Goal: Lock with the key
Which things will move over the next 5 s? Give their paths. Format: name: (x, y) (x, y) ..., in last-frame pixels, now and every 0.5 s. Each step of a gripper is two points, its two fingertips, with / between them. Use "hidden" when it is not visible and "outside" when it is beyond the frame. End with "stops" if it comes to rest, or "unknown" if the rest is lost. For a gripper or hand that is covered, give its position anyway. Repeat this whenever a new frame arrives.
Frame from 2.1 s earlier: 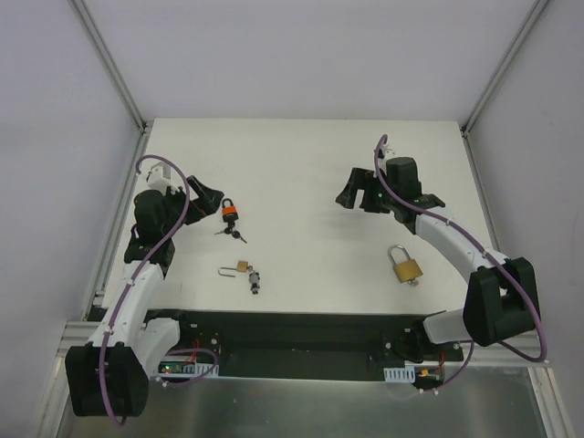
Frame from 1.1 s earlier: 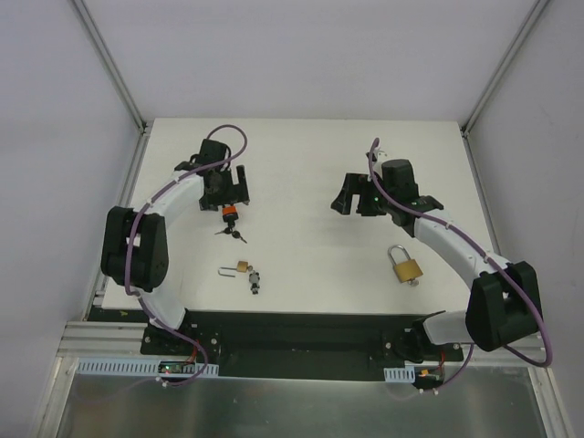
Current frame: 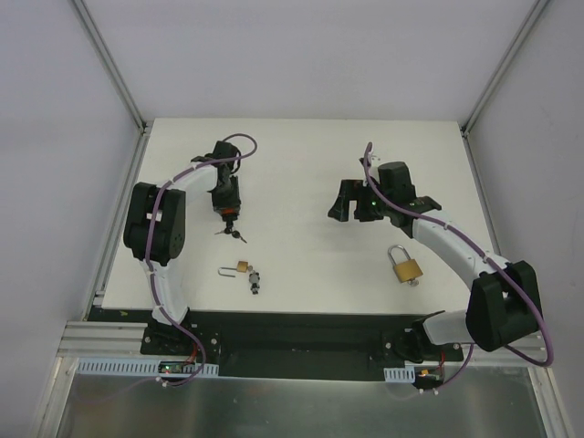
orange padlock: (229, 211) (241, 210) (263, 209) (285, 208) (287, 208) (287, 207) (303, 199) (314, 195) (315, 192) (315, 192) (306, 194)
black-headed keys on a ring: (232, 231) (240, 231) (255, 231) (271, 232) (273, 232) (274, 233) (287, 216) (294, 209) (298, 213) (298, 211) (289, 216)
robot's left gripper: (230, 212)/(236, 212) (231, 204)/(243, 204) (268, 200)/(277, 204) (284, 208)/(291, 215) (288, 209)/(295, 217) (281, 202)/(298, 218) (271, 178)/(295, 193) (301, 180)/(313, 196) (313, 190)/(318, 199) (318, 194)/(319, 197) (304, 194)/(307, 196)
robot's right gripper: (330, 214)/(354, 213) (327, 210)/(351, 209) (319, 203)/(339, 200) (305, 188)/(314, 188) (290, 196)/(293, 196) (291, 196)/(291, 196) (308, 186)/(309, 187) (324, 183)/(324, 183) (324, 179)/(324, 179) (325, 179)/(325, 179) (324, 172)/(332, 177)

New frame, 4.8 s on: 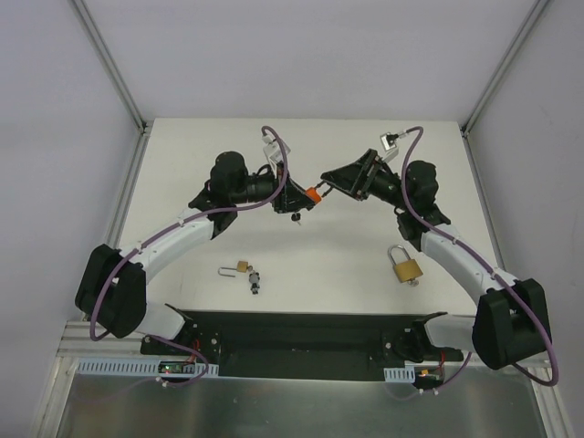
orange padlock: (314, 194) (289, 192) (286, 199) (286, 204) (286, 211) stops
black-headed keys on a ring: (297, 214) (273, 220) (267, 225) (266, 225) (266, 230) (269, 235) stops
robot's left gripper: (313, 196)/(315, 199) (286, 193)/(287, 196) (284, 201)/(285, 204) (284, 206)/(285, 209) (284, 214)/(284, 217) (287, 217)/(288, 220) (287, 215)/(288, 218) (288, 215)/(288, 218) (288, 216)/(287, 219) (289, 215)/(288, 219) (291, 212)/(290, 215)
robot's right gripper: (323, 174)/(328, 180) (335, 176)/(347, 175) (335, 188)/(348, 184) (331, 191)/(341, 188) (319, 199)/(325, 195) (304, 200)/(307, 197) (299, 204)/(299, 202) stops

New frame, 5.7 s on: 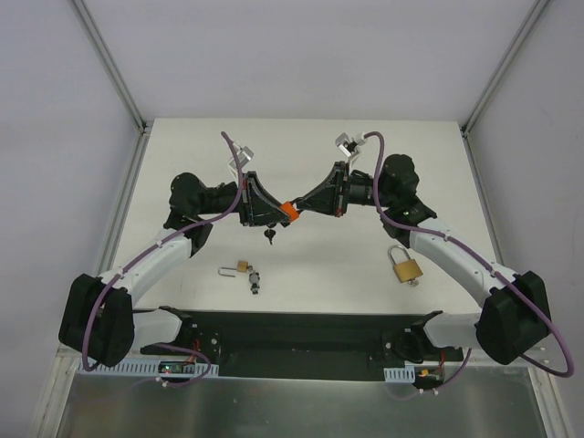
orange padlock: (290, 211) (290, 211) (290, 211) (290, 217) (290, 227) (296, 233) (297, 232) (298, 228) (299, 216) (302, 203) (303, 203)
black-headed keys on a ring: (270, 232) (271, 232) (270, 230) (273, 237) (278, 245) (284, 256) (284, 255) (287, 249) (290, 237) (297, 231) (298, 233)
robot's left gripper: (291, 211)/(291, 214) (291, 210)/(291, 213) (291, 210)/(291, 213) (288, 192)/(291, 210) (280, 198)/(287, 222) (295, 216)/(298, 233) (303, 226)/(304, 233) (304, 228)/(305, 230) (303, 213)/(304, 216) (307, 200)/(308, 204) (308, 200)/(308, 206)
robot's right gripper: (296, 204)/(296, 204) (295, 205)/(295, 205) (293, 205)/(293, 205) (287, 215)/(287, 215) (296, 217)/(296, 217) (300, 224)/(300, 224) (301, 222)/(301, 222) (302, 219)/(302, 218) (305, 204)/(316, 188) (301, 189)/(303, 182) (297, 188)/(297, 188)

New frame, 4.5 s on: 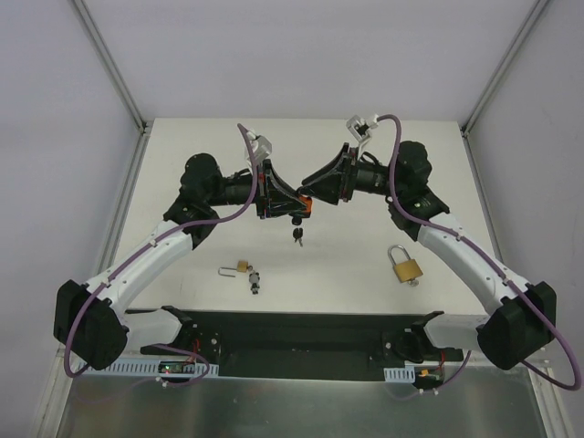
orange padlock: (302, 203) (303, 203) (303, 203) (304, 203) (301, 197) (289, 182) (286, 186) (293, 194) (296, 195) (301, 194) (311, 189)
black-headed keys on a ring: (297, 231) (298, 233) (298, 227) (298, 231) (298, 223) (290, 209) (286, 213) (290, 223) (293, 226) (298, 222) (307, 214)
robot's left gripper: (307, 200)/(308, 204) (308, 200)/(308, 206) (309, 200)/(310, 212) (311, 206)/(311, 211) (312, 200)/(313, 205) (291, 184)/(293, 186) (291, 188)/(292, 191) (301, 197)/(301, 201) (305, 198)/(305, 202) (305, 195)/(306, 203) (301, 196)/(303, 209)
robot's right gripper: (301, 189)/(303, 182) (297, 188)/(297, 188) (298, 188)/(298, 188) (298, 188)/(298, 188) (304, 184)/(311, 171) (311, 188)/(320, 177) (302, 193)/(310, 185) (291, 179)/(294, 173) (287, 180)/(287, 180) (290, 181)/(290, 181) (307, 171)/(307, 170)

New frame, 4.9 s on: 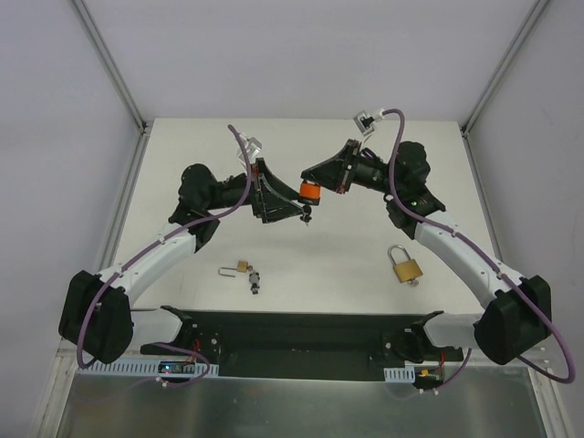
orange padlock: (310, 190) (315, 188) (317, 188) (318, 188) (318, 193) (319, 195) (325, 183) (332, 188) (323, 215) (318, 233) (316, 238)
black-headed keys on a ring: (307, 214) (309, 214) (311, 216) (311, 215) (312, 219) (313, 222) (313, 229) (309, 230) (302, 224) (298, 222) (298, 226)
robot's left gripper: (301, 195)/(303, 208) (308, 202)/(310, 214) (317, 207)/(317, 211) (317, 211)/(317, 212) (317, 217)/(317, 218) (318, 220)/(318, 221) (317, 230)/(317, 231) (312, 229)/(312, 229) (302, 220)/(303, 220) stops
robot's right gripper: (303, 172)/(303, 172) (310, 169)/(310, 168) (312, 168)/(312, 168) (313, 169)/(313, 169) (314, 174)/(314, 174) (316, 176)/(316, 176) (322, 163)/(322, 163) (334, 162)/(334, 162) (321, 199)/(321, 200) (313, 224)/(313, 224) (311, 225)/(314, 227)

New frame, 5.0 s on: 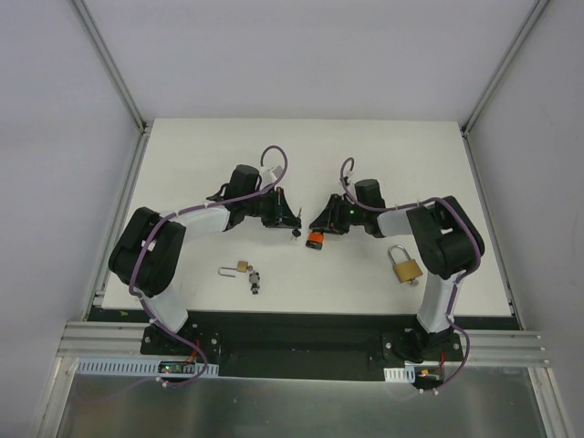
black-headed keys on a ring: (297, 226) (297, 235) (297, 241) stops
large brass padlock: (405, 266) (405, 266) (405, 266) (405, 266) (405, 266) (405, 266) (405, 266) (402, 265) (391, 264) (374, 265) (367, 268)
robot's left gripper: (301, 224)/(302, 224) (300, 229)/(302, 228) (300, 226)/(306, 224) (292, 211)/(305, 213) (279, 204)/(290, 209) (281, 205)/(295, 215) (284, 206)/(297, 216) (284, 207)/(297, 216) (285, 209)/(298, 218) (294, 213)/(307, 223) (311, 234)/(323, 241)
robot's right gripper: (311, 226)/(315, 228) (307, 219)/(321, 224) (313, 211)/(329, 216) (325, 206)/(346, 208) (347, 218)/(373, 220) (384, 230)/(415, 236) (397, 254)/(426, 265) (394, 260)/(416, 269) (382, 258)/(401, 264) (362, 255)/(380, 262) (358, 257)/(376, 263)

